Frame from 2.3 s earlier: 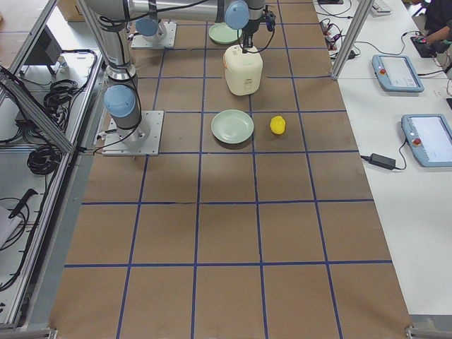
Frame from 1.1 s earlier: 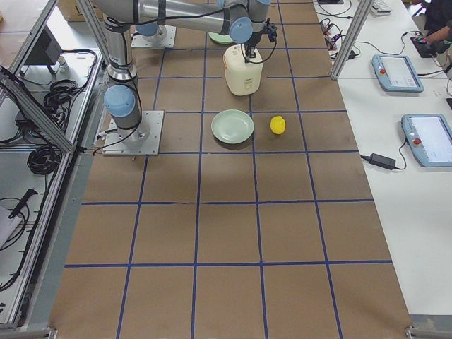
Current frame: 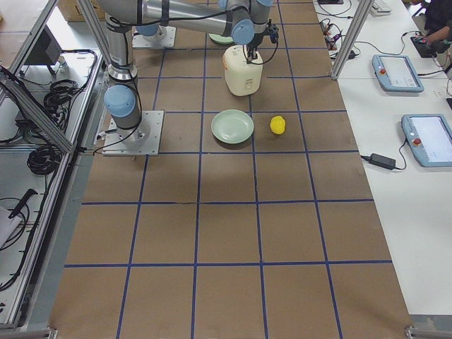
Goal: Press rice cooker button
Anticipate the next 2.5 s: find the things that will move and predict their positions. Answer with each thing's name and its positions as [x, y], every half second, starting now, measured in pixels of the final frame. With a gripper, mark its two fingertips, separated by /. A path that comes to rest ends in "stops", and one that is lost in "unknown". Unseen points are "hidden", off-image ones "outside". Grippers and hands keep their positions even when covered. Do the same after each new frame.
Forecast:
cream rice cooker: [243, 69] [242, 65] [242, 61] [242, 57] stops
black robot gripper: [249, 64]/[249, 62] [254, 59]/[254, 58] [259, 55]/[259, 53] [264, 50]/[264, 49] stops

